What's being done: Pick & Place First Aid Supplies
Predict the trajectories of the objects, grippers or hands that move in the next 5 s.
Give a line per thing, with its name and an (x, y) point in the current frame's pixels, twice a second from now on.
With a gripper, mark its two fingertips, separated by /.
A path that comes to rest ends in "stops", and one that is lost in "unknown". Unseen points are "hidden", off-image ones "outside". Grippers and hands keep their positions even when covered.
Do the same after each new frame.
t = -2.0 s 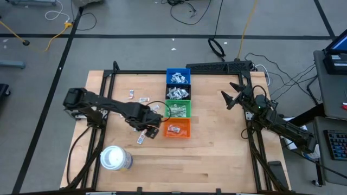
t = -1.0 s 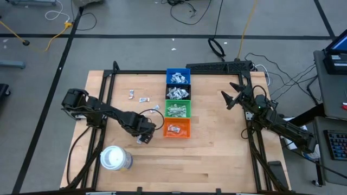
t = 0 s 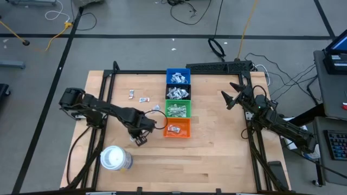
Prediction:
small white packet: (134, 136) (145, 132) (157, 127) (166, 126) (170, 129) stops
robot's left gripper: (136, 135)/(136, 135) (143, 130)/(143, 130) (161, 127)/(161, 127) (171, 125)/(171, 125) (175, 127)/(175, 128) (173, 122)/(173, 131) (162, 124)/(161, 134) (145, 122)/(142, 132) (143, 124)/(141, 135) (143, 126)/(142, 136) (142, 131)/(142, 131)

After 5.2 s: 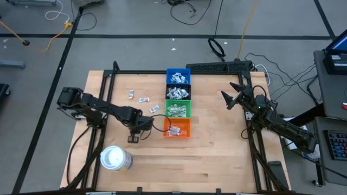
small white packet: hidden hidden (148, 127) (160, 129) (171, 131) (177, 132) hidden (176, 132) stops
robot's left gripper: (140, 130)/(140, 130) (138, 128)/(138, 128) (150, 127)/(150, 127) (172, 127)/(172, 127) (178, 126)/(178, 126) (179, 128)/(179, 130) (174, 123)/(175, 131) (162, 115)/(162, 123) (145, 107)/(145, 116) (142, 109)/(142, 117) (143, 111)/(143, 120)

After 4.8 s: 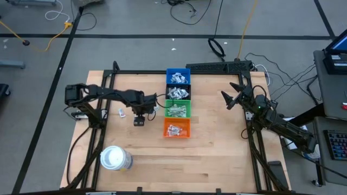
small white packet: (140, 116) hidden hidden hidden hidden hidden hidden hidden (175, 129) stops
robot's left gripper: (143, 111)/(142, 119) (143, 115)/(143, 118) (140, 116)/(140, 116) (133, 116)/(133, 116) (157, 125)/(157, 125) (174, 125)/(174, 125) (177, 127)/(177, 127) (177, 125)/(179, 131) (171, 118)/(175, 124) (160, 106)/(163, 112) (152, 101)/(155, 108)

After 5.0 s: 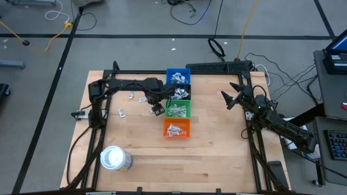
small white packet: (155, 109) hidden hidden hidden hidden hidden hidden hidden (182, 133) stops
robot's left gripper: (152, 101)/(155, 108) (153, 105)/(156, 112) (154, 112)/(155, 112) (147, 109)/(147, 109) (149, 116)/(149, 116) (171, 126)/(171, 126) (175, 127)/(175, 127) (177, 129)/(177, 132) (175, 122)/(178, 130) (162, 109)/(168, 114) (133, 103)/(141, 105)

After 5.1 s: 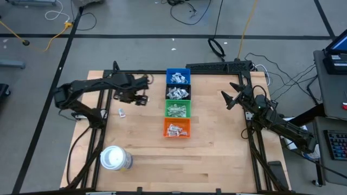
small white packet: (121, 113) (121, 113) (121, 113) (123, 113) hidden hidden hidden hidden hidden hidden (178, 127)
robot's left gripper: (129, 103)/(137, 105) (117, 112)/(126, 111) (112, 116)/(121, 116) (119, 116)/(127, 116) (129, 118)/(129, 118) (133, 111)/(133, 111) (140, 111)/(140, 111) (157, 121)/(157, 121) (173, 121)/(173, 121) (174, 129)/(174, 129) (174, 125)/(173, 132)

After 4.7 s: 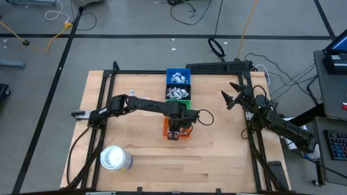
robot's left gripper: (174, 128)/(174, 130) (174, 120)/(173, 130) (166, 106)/(165, 118) (149, 91)/(150, 103) (144, 91)/(144, 102) (145, 93)/(145, 104) (144, 97)/(144, 103) (143, 100)/(143, 100) (137, 100)/(137, 100) (153, 108)/(153, 108) (172, 118)/(172, 118)

